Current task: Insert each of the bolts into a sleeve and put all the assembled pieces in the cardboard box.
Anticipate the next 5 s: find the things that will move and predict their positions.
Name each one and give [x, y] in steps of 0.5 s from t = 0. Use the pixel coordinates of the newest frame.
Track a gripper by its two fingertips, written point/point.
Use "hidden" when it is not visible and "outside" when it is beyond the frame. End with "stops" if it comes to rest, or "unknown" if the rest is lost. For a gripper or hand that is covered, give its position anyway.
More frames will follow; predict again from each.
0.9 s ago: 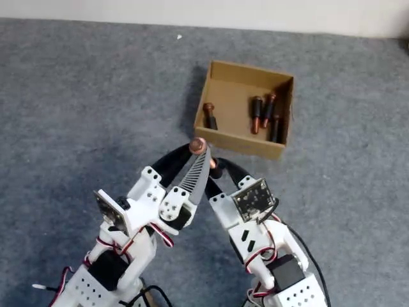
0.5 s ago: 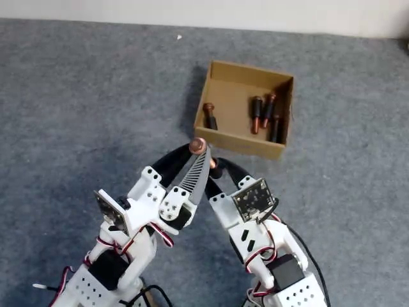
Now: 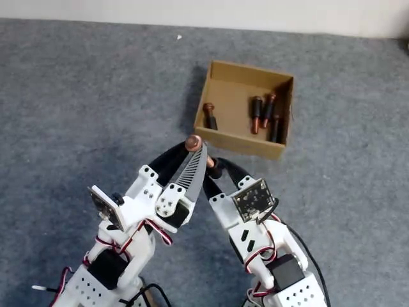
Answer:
copper bolt: [201, 153] [201, 153] [209, 166] [213, 172] [221, 167] [233, 164] [251, 161] [251, 120] [248, 108] [236, 110] [223, 111]
black sleeve: [215, 169] [213, 171] [212, 172] [214, 173] [223, 171] [234, 167] [251, 163] [251, 122] [248, 110] [236, 116] [224, 118]
left gripper: [189, 141]/[204, 143] [189, 142]/[204, 144] [199, 155]/[215, 161] [189, 159]/[208, 167] [162, 147]/[165, 149] [125, 150]/[128, 151] [125, 170]/[127, 171] [125, 178]/[127, 179] [125, 182]/[127, 182] stops
right gripper: [202, 167]/[217, 158] [200, 168]/[215, 159] [199, 169]/[214, 160] [201, 169]/[216, 160] [210, 164]/[226, 157] [222, 159]/[238, 153] [240, 153]/[257, 150] [242, 116]/[257, 112] [240, 102]/[257, 98] [244, 112]/[260, 108] [258, 133]/[267, 132]

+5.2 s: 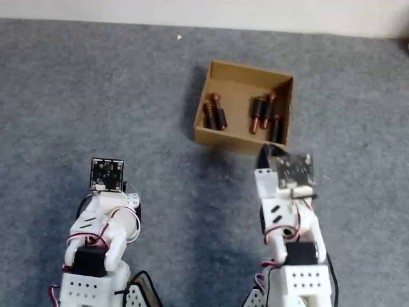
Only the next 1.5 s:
left gripper: [125, 182]/[127, 182] [124, 191]/[126, 192] [123, 201]/[125, 202] [122, 207]/[125, 208]
right gripper: [265, 144]/[271, 144] [270, 171]/[276, 171] [276, 199]/[280, 199] [279, 216]/[283, 216]

